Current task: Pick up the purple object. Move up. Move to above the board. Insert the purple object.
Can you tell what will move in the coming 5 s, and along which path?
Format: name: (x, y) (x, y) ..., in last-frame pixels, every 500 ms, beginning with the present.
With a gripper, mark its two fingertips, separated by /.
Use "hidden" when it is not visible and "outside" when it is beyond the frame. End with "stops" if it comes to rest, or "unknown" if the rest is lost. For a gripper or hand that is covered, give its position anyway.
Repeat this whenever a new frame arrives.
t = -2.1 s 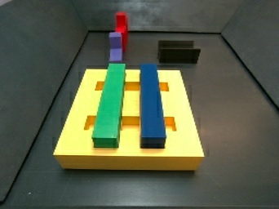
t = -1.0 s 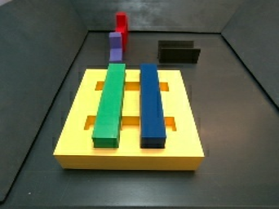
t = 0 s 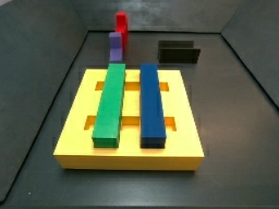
purple three-legged block: (116, 51) (116, 51) (116, 51) (116, 51) (116, 51) (116, 51) (116, 51) (118, 50) (120, 50) (122, 48) (123, 34)
robot gripper: outside (142, 3)/(142, 0) (135, 16)/(135, 10) (125, 32)/(126, 23) (119, 45)/(120, 33) (117, 50)/(118, 38) (117, 50)/(118, 38) (118, 45)/(119, 40) (121, 44)/(121, 39) (122, 42)/(122, 37) (122, 25)/(122, 20)

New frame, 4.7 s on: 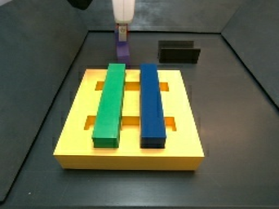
purple three-legged block: (123, 47) (123, 26) (121, 2) (140, 2) (148, 2) (144, 1) (139, 5) (134, 9) (138, 38) (142, 74) (138, 84)
robot gripper: (123, 41)/(122, 36) (122, 14)/(121, 10) outside outside outside outside outside outside (127, 38)/(159, 38) (127, 59)/(157, 59) (124, 72)/(153, 72)

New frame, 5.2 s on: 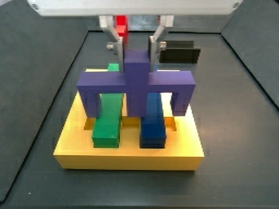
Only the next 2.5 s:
purple three-legged block: (137, 84) (133, 90) (130, 97) (128, 101) (130, 103) (132, 104)
robot gripper: (122, 72)/(152, 71) (119, 79)/(148, 79) (116, 86)/(144, 86) (115, 91)/(143, 91) (117, 92)/(145, 92) (119, 93)/(146, 94)

